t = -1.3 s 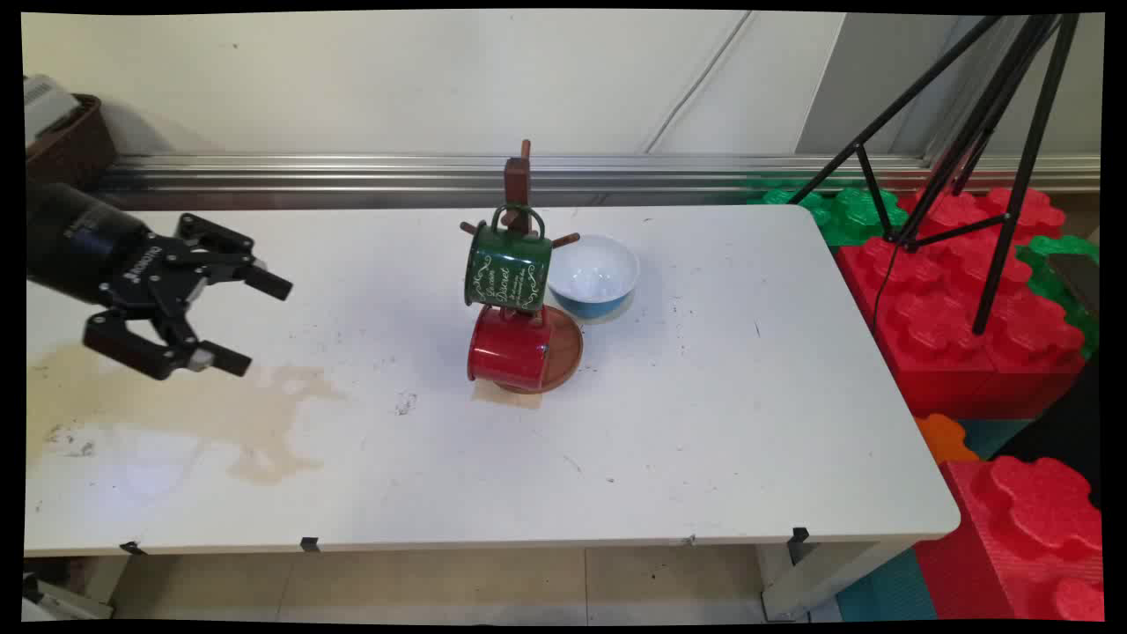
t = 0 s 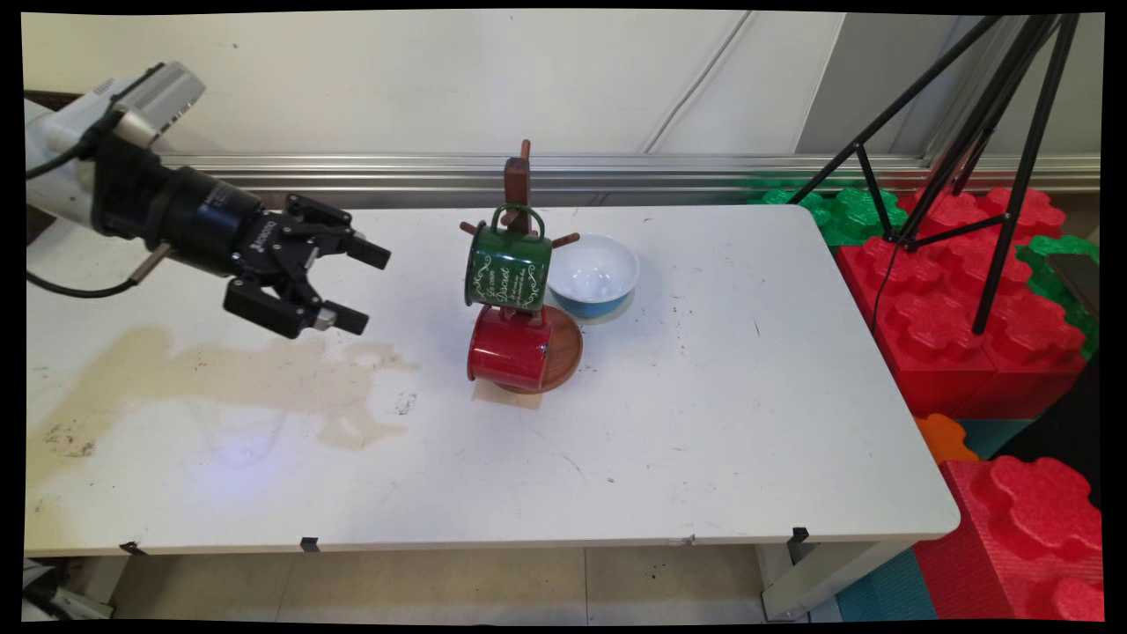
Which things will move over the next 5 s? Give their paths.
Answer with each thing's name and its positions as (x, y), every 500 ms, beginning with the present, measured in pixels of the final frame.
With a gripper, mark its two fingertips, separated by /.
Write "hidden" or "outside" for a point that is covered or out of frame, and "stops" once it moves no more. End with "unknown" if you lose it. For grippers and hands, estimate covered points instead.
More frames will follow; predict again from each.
green enamel mug: (507, 266) (507, 266) (507, 266) (507, 266) (507, 266) (509, 266) (521, 268) (517, 263) (510, 256) (496, 265) (469, 281)
black two-finger gripper: (386, 261)/(364, 324) (411, 261)/(395, 322) (437, 261)/(426, 320) (463, 262)/(454, 318) (488, 265)/(480, 316) (509, 272)/(502, 313) (511, 292)/(509, 299) (506, 287)/(505, 294) (499, 280)/(498, 288) (485, 289)/(482, 298) (455, 307)/(451, 316)

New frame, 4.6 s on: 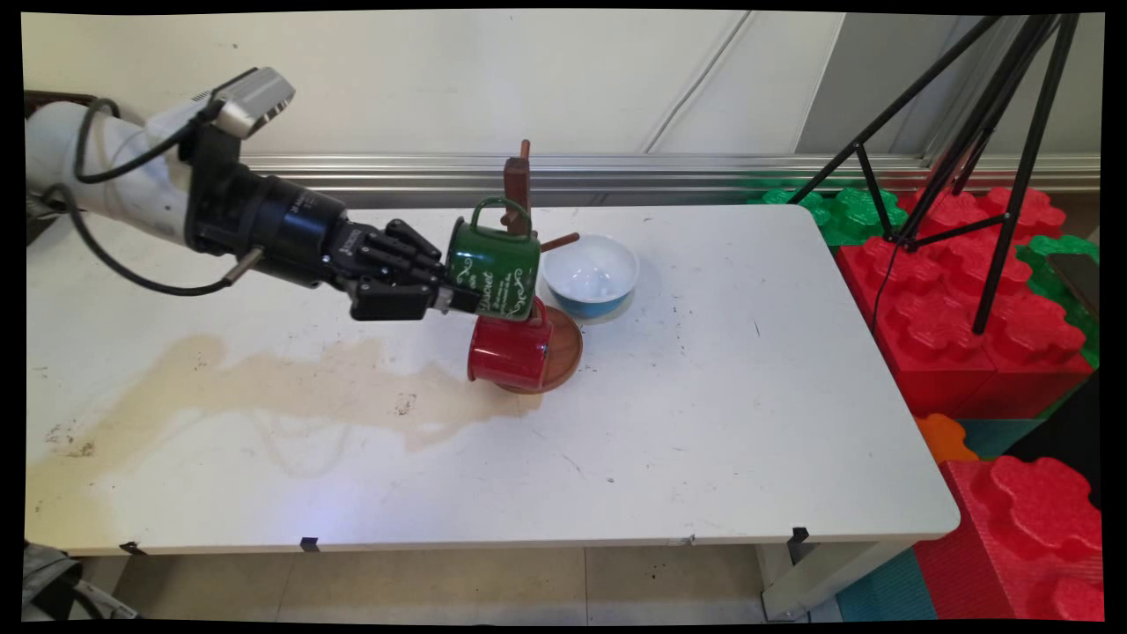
green enamel mug: (493, 268) (463, 284) (418, 298) (372, 296) (334, 282) (313, 270) (306, 272) (305, 281) (301, 291) (296, 299) (294, 306)
black two-finger gripper: (482, 292)/(479, 301) (448, 311)/(444, 319) (398, 324)/(393, 333) (351, 323)/(345, 331) (312, 308)/(307, 315) (291, 296)/(285, 303) (285, 296)/(280, 302) (285, 304)/(280, 309) (284, 312)/(278, 319) (279, 320)/(273, 325) (280, 316)/(269, 333)

